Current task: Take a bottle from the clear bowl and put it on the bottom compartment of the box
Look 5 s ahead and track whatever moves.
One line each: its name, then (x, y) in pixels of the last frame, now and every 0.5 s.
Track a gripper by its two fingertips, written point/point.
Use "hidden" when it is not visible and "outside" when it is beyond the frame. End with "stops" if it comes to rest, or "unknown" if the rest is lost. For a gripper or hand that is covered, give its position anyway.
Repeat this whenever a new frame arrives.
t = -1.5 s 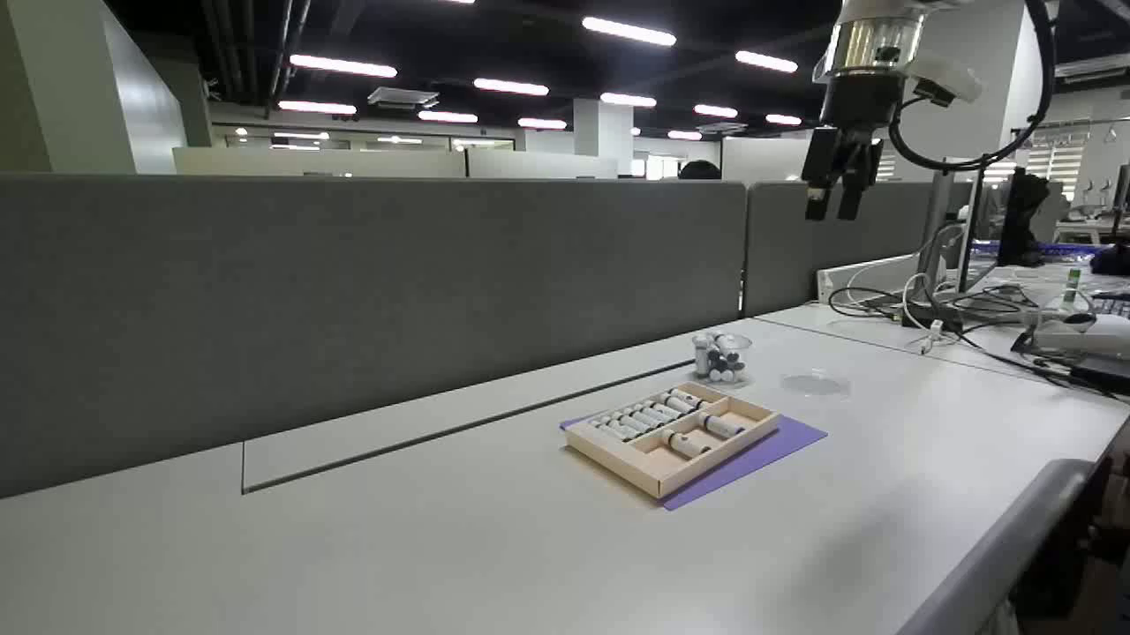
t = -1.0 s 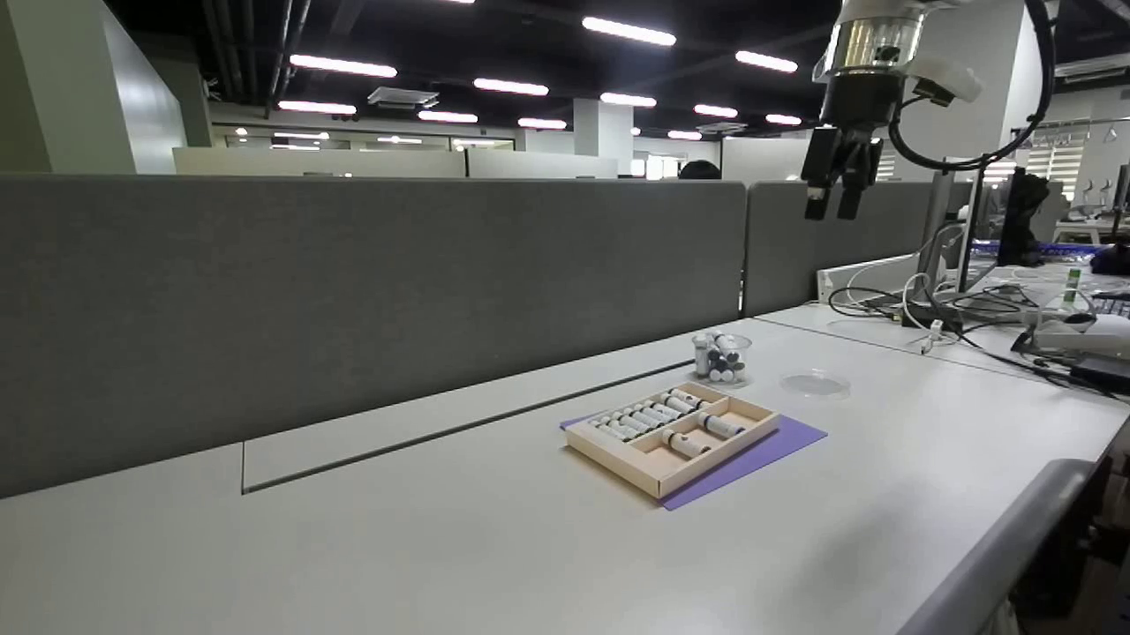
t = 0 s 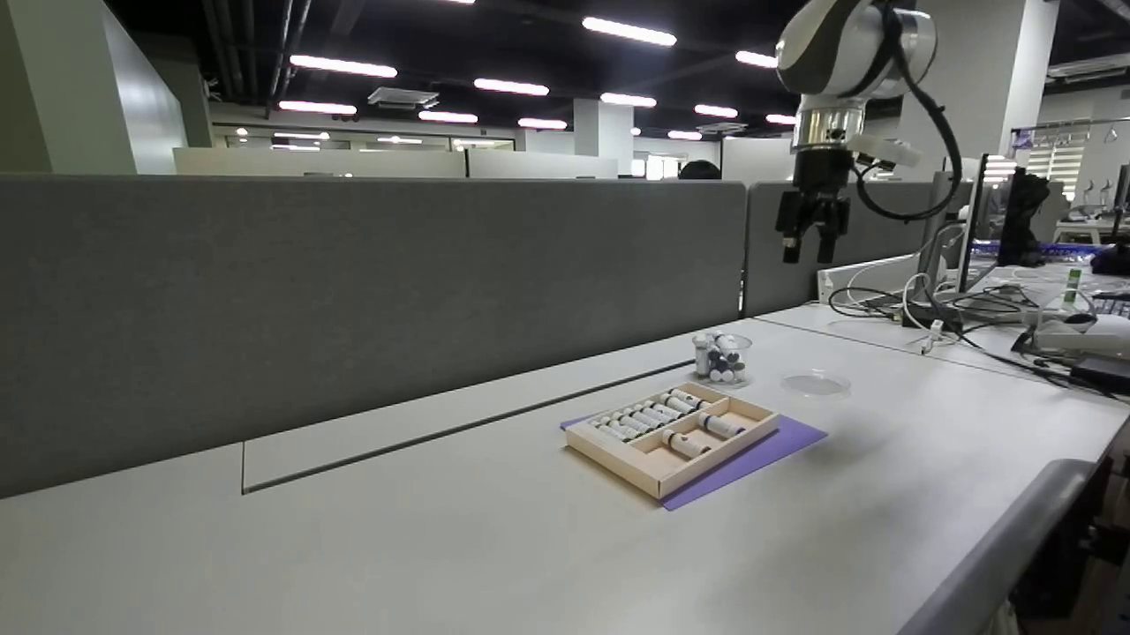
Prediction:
gripper: (822, 261)/(792, 262) (804, 266)/(773, 274) (803, 266)/(772, 273) (803, 265)/(772, 269) (782, 281)/(754, 284) (758, 297)/(732, 299) (753, 305)/(727, 306) (751, 311)/(727, 313) (744, 331)/(728, 334) (734, 333)/(723, 338) (726, 335)/(716, 339)

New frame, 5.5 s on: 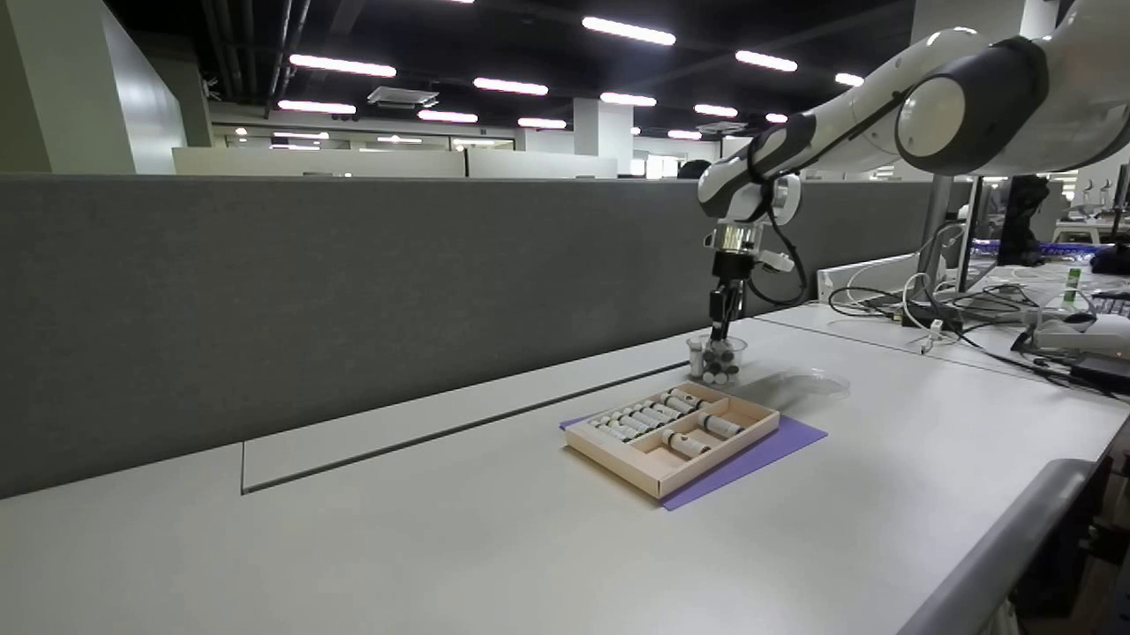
gripper: (721, 338)/(717, 339) (721, 339)/(720, 339) (713, 338)/(702, 336) (716, 338)/(687, 330) (718, 339)/(679, 329) (725, 342)/(684, 333) (731, 347)/(689, 338) (728, 347)/(698, 341) (724, 348)/(716, 347) (733, 350)/(719, 348) (750, 352)/(713, 347)

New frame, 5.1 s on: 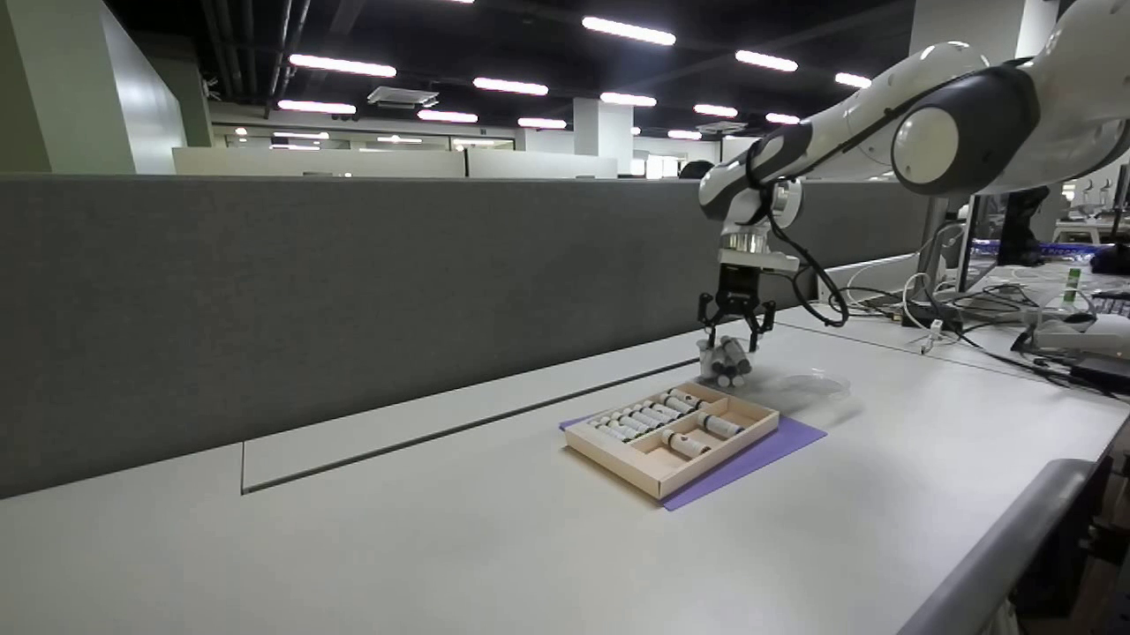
small white bottle with dark cap: (733, 351) (734, 349) (730, 346) (719, 338) (708, 329) (720, 340) (738, 358) (737, 373) (735, 389) (736, 402) (741, 408)
gripper: (751, 352)/(714, 348) (741, 357)/(729, 356) (737, 355)/(727, 354) (718, 338)/(709, 337) (707, 323)/(698, 323) (727, 336)/(718, 336) (745, 363)/(735, 363) (746, 391)/(737, 393) (738, 394)/(730, 395) (737, 400)/(729, 402) (742, 406)/(734, 408)

